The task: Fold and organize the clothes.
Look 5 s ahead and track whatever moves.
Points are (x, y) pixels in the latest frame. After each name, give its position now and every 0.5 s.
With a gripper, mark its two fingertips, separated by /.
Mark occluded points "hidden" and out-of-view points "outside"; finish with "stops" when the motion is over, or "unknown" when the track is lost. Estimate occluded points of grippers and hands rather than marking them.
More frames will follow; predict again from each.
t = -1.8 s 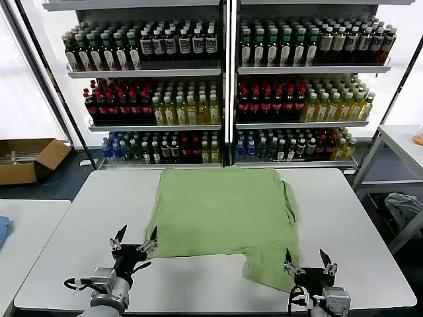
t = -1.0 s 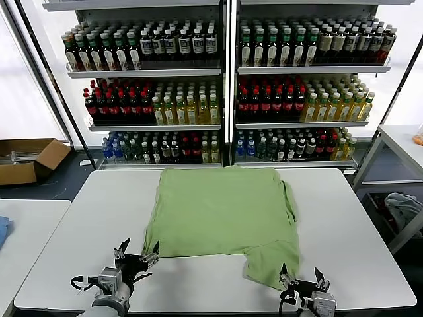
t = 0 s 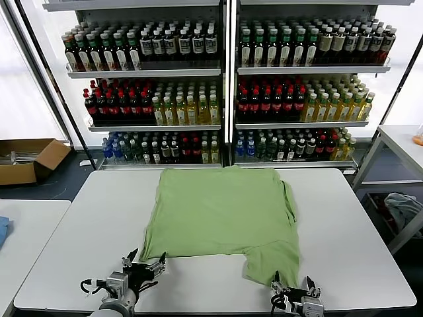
green polo shirt: (226, 215) (227, 216) (227, 215) (227, 212) (226, 203) (223, 199) stops
robot's left gripper: (137, 249)/(163, 252) (147, 254)/(159, 255) (155, 255)/(157, 256) (152, 234)/(153, 235) (153, 216)/(155, 216) (158, 203)/(159, 203) (153, 197)/(160, 198) (146, 203)/(166, 204) (141, 207)/(165, 209) (139, 207)/(163, 208) (138, 211)/(162, 212)
robot's right gripper: (306, 280)/(280, 275) (299, 280)/(288, 278) (297, 276)/(295, 275) (297, 243)/(295, 243) (293, 211)/(291, 211) (287, 194)/(285, 194) (287, 177)/(274, 176) (299, 186)/(275, 182) (301, 192)/(277, 187) (309, 208)/(284, 204) (309, 218)/(285, 214)

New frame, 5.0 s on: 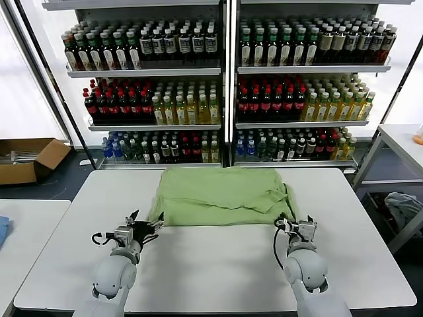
green polo shirt: (223, 197) (224, 197) (225, 199) (225, 203) (227, 215) (229, 229) (230, 237) stops
robot's left gripper: (138, 211)/(162, 212) (143, 217)/(159, 218) (155, 227)/(157, 227) (154, 231)/(155, 231) (148, 236)/(149, 237) (146, 260)/(147, 261) (148, 273)/(159, 275) (135, 254)/(162, 257) (136, 243)/(163, 246) (135, 235)/(161, 238) (137, 215)/(162, 220)
robot's right gripper: (309, 218)/(285, 214) (302, 222)/(288, 219) (294, 222)/(292, 222) (295, 222)/(293, 221) (300, 228)/(297, 228) (312, 265)/(304, 264) (324, 275)/(298, 272) (324, 255)/(294, 253) (316, 235)/(288, 234) (308, 214)/(282, 213) (295, 187)/(271, 185)

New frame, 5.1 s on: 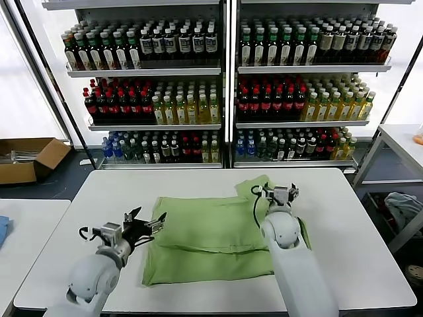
green polo shirt: (230, 237) (230, 237) (230, 237) (230, 238) (230, 238) (230, 239) (229, 239) (226, 239) (222, 237) (219, 237) (219, 242)
robot's left gripper: (140, 211)/(164, 215) (146, 195)/(168, 199) (147, 196)/(168, 198) (150, 198)/(169, 200) (162, 206)/(170, 208) (168, 206)/(169, 207) (165, 201)/(166, 201) (160, 196)/(161, 197) (157, 192)/(159, 192) (153, 192)/(155, 192) (155, 205)/(156, 205)
robot's right gripper: (293, 181)/(269, 179) (285, 173)/(263, 171) (280, 179)/(259, 177) (278, 183)/(257, 181) (271, 187)/(259, 186) (267, 191)/(265, 191) (265, 187)/(264, 187) (268, 173)/(266, 173) (275, 171)/(273, 171) (281, 174)/(279, 174) (287, 192)/(285, 192)

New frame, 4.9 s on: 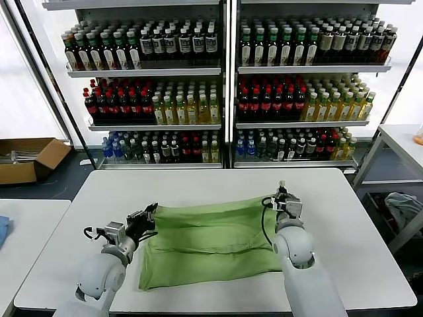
green polo shirt: (219, 241) (220, 246) (221, 248) (222, 251) (222, 252) (222, 252) (222, 252) (222, 252) (202, 250) (169, 246) (136, 242)
robot's left gripper: (154, 202)/(156, 202) (155, 215)/(156, 215) (156, 225)/(158, 225) (155, 230)/(157, 231) (146, 225)/(161, 227) (132, 226)/(159, 229) (133, 241)/(157, 241) (143, 249)/(157, 248) (143, 243)/(145, 243) (81, 221)/(83, 221) (38, 210)/(40, 210)
robot's right gripper: (285, 188)/(283, 188) (291, 209)/(289, 209) (294, 225)/(292, 225) (296, 236)/(294, 236) (308, 236)/(289, 234) (312, 221)/(284, 217) (314, 219)/(285, 216) (317, 216)/(288, 213) (318, 212)/(289, 209) (317, 209)/(288, 206) (318, 213)/(288, 209)

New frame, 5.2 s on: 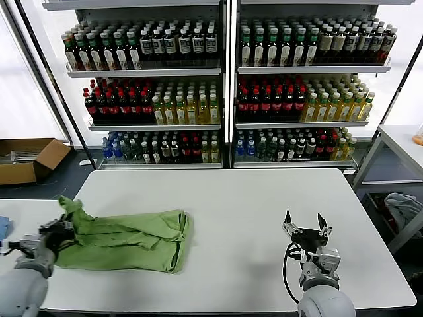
green polo shirt: (123, 240) (138, 240) (153, 240) (159, 240) (159, 240) (159, 240) (159, 240) (160, 240) (160, 240) (157, 240) (86, 230)
robot's left gripper: (59, 211)/(61, 211) (133, 217)/(134, 218) (168, 221)/(169, 221) (184, 225)/(194, 228) (190, 222)/(212, 223) (125, 206)/(151, 207) (108, 219)/(133, 219) (113, 230)/(136, 228) (124, 235)/(135, 234) (129, 233)/(131, 233) (76, 222)/(78, 222)
robot's right gripper: (320, 215)/(290, 211) (329, 224)/(299, 218) (332, 230)/(302, 224) (329, 232)/(300, 226) (327, 232)/(298, 226) (322, 226)/(293, 221) (320, 224)/(292, 219) (319, 225)/(290, 220) (319, 224)/(290, 219) (319, 222)/(290, 218) (317, 219)/(289, 215)

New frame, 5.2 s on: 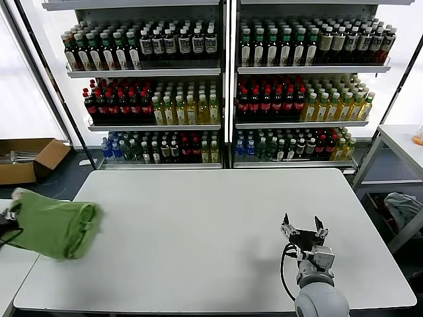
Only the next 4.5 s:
green polo shirt: (52, 225) (100, 228) (148, 231) (180, 233) (180, 233) (180, 233) (183, 233) (200, 231) (221, 229) (224, 229)
robot's left gripper: (27, 212)/(30, 211) (69, 202)/(72, 202) (187, 223)/(189, 224) (214, 204)/(228, 208) (169, 198)/(195, 200) (129, 205)/(156, 204) (118, 208)/(146, 207) (117, 209)/(145, 208) (122, 211)/(150, 210) (126, 217)/(154, 215)
robot's right gripper: (317, 218)/(288, 214) (321, 223)/(292, 219) (328, 234)/(299, 229) (319, 235)/(291, 231) (269, 227)/(245, 223) (234, 226)/(213, 224) (221, 228)/(213, 228) (233, 227)/(231, 227) (265, 222)/(261, 222) (270, 218)/(251, 220)

